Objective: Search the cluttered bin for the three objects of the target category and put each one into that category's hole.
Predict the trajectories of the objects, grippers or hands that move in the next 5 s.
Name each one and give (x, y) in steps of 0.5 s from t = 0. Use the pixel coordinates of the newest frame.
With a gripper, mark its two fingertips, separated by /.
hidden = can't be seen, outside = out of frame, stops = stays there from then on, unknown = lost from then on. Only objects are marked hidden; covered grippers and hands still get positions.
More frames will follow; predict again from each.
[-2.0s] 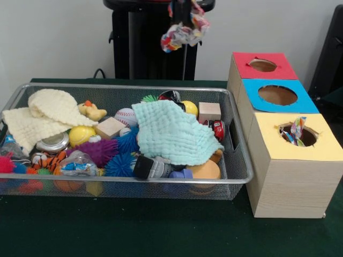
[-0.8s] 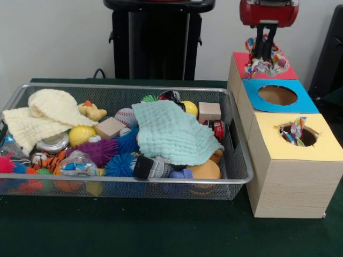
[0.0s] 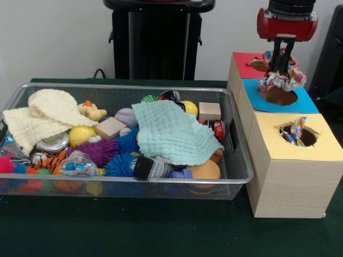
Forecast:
crumpled colorful wrapping paper: (282, 73) (293, 73) (305, 76) (307, 90) (301, 104) (303, 107) (312, 104) (318, 102) (315, 107) (307, 117) (300, 123)
gripper: (273, 73)/(273, 73) (280, 75)/(280, 75) (294, 71)/(294, 71) (299, 86)/(299, 86) (289, 108)/(289, 108) (290, 109)/(290, 109) (303, 105)/(303, 105) (309, 100)/(309, 100) (307, 106)/(307, 106) (300, 115)/(300, 115) (287, 124)/(287, 124)

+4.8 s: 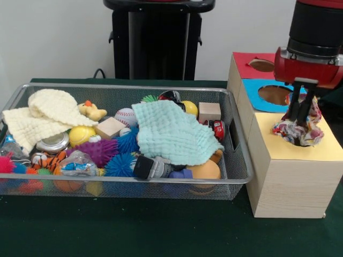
crumpled colorful wrapping paper: (301, 123) (297, 125) (299, 124) (302, 125) (303, 128) stops
gripper: (290, 122)/(290, 122) (284, 128)/(284, 128) (287, 126)/(287, 126) (291, 130)/(291, 130) (290, 137)/(290, 137) (282, 151)/(282, 151) (296, 156)/(280, 154) (295, 156)/(280, 154) (285, 154)/(285, 154) (283, 155)/(283, 155) (289, 142)/(289, 142)

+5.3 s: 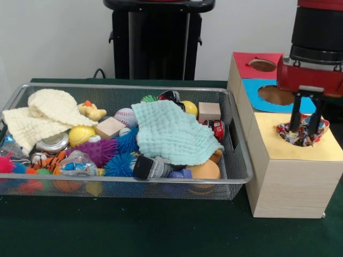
gripper: (297, 134)/(295, 134) (315, 128)/(289, 124) (302, 127)/(302, 127) (304, 125)/(304, 125) (306, 124)/(306, 124) (287, 130)/(287, 130) (274, 139)/(274, 139) (285, 135)/(285, 135) (285, 130)/(285, 130) (283, 131)/(283, 131) (282, 138)/(282, 138)

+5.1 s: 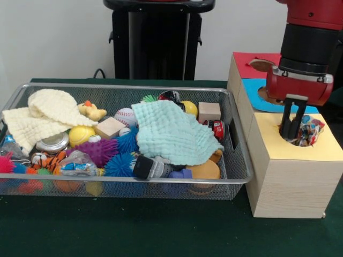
crumpled colorful wrapping paper: (303, 132) (301, 134) (300, 136) (300, 136) (300, 135) (300, 134) (300, 134) (300, 134) (299, 135) (298, 136) (298, 139)
gripper: (282, 138)/(282, 138) (280, 142)/(280, 142) (279, 153)/(279, 153) (279, 154)/(279, 154) (279, 149)/(279, 149) (286, 132)/(286, 132) (299, 117)/(299, 117) (306, 117)/(306, 117) (295, 128)/(295, 128) (294, 129)/(294, 129) (291, 134)/(291, 134)

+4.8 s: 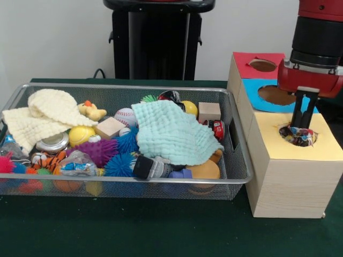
crumpled colorful wrapping paper: (298, 137) (297, 142) (297, 146) stops
gripper: (293, 130)/(293, 130) (289, 141)/(289, 141) (287, 145)/(287, 145) (281, 154)/(281, 154) (278, 162)/(278, 162) (280, 161)/(280, 161) (280, 160)/(280, 160) (283, 149)/(283, 149) (293, 119)/(293, 119) (291, 93)/(291, 93) (244, 77)/(244, 77)

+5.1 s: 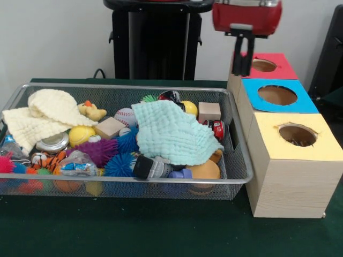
gripper: (238, 76)/(238, 76) (197, 69)/(197, 69) (189, 81)/(189, 81) (177, 85)/(177, 85) (157, 78)/(157, 78) (162, 82)/(162, 82) (183, 101)/(183, 101) (196, 114)/(196, 114) (175, 130)/(175, 130) (147, 132)/(147, 132) (143, 135)/(131, 134)

